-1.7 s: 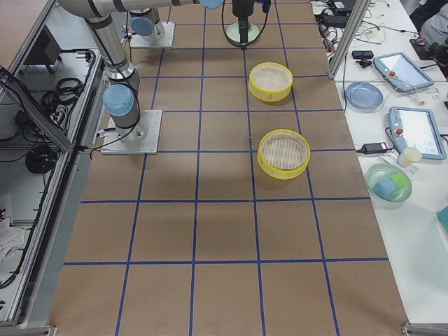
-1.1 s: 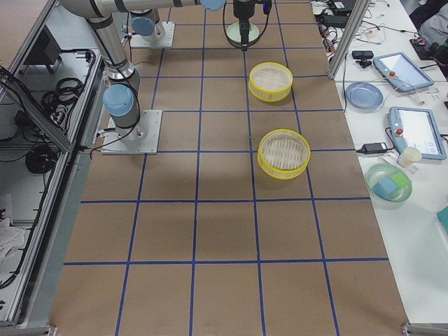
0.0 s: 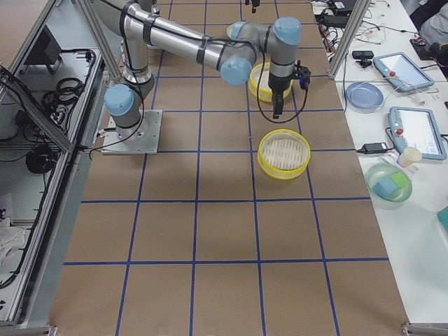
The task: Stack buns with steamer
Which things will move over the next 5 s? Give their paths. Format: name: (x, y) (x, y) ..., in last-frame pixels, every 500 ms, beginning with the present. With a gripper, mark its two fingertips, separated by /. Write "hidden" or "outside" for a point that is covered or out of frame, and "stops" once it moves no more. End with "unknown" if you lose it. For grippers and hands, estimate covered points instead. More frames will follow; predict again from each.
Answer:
yellow steamer tray: (283, 154) (283, 154) (283, 154) (283, 154) (283, 154) (284, 153) (285, 151) (285, 134) (283, 102) (280, 81) (277, 77)
white bun: hidden hidden hidden (249, 34) (260, 35) (267, 41) (266, 59) (265, 69) hidden hidden hidden
left gripper: (277, 118)/(277, 113) (281, 139)/(281, 133) (285, 160)/(285, 154) (289, 182)/(289, 175) (289, 181)/(289, 176) (289, 178)/(289, 175) (290, 174)/(290, 172) (290, 156)/(290, 153) (286, 122)/(286, 119) (282, 99)/(282, 96) (278, 93)/(278, 90)
right gripper: (254, 13)/(254, 10) (253, 20)/(253, 16) (252, 26)/(252, 23) (251, 33)/(251, 29) (260, 34)/(261, 31) (267, 40)/(269, 37) (266, 57)/(268, 54) (265, 67)/(266, 64) outside outside outside

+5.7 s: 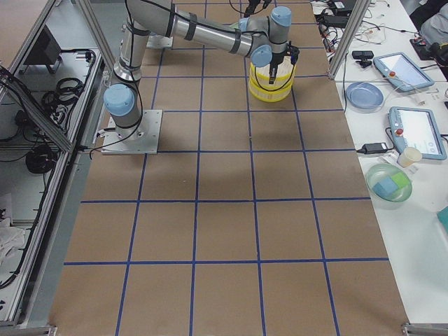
brown bun: hidden hidden hidden hidden (255, 11) (260, 13) (270, 20) (272, 34) (273, 50) (275, 53) (276, 56)
left gripper: (272, 84)/(272, 81) (271, 85)/(271, 82) (270, 87)/(271, 83) (271, 88)/(271, 83) (272, 89)/(272, 83) (269, 80)/(269, 74) (254, 55)/(254, 50) (249, 49)/(249, 45) (246, 46)/(246, 41) stops
right gripper: (244, 21)/(248, 20) (243, 22)/(248, 21) (243, 23)/(248, 22) (247, 18)/(252, 17) (250, 13)/(256, 13) (257, 12)/(263, 12) (267, 19)/(273, 19) (269, 33)/(275, 33) (270, 48)/(276, 48) (270, 52)/(280, 51) (270, 42)/(279, 41)

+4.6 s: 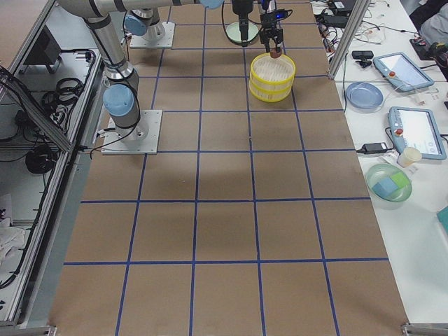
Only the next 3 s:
brown bun: (276, 53) (276, 56) (276, 60) stops
right gripper: (270, 52)/(281, 51) (270, 40)/(278, 39) (270, 27)/(276, 26) (270, 17)/(274, 16) outside outside outside

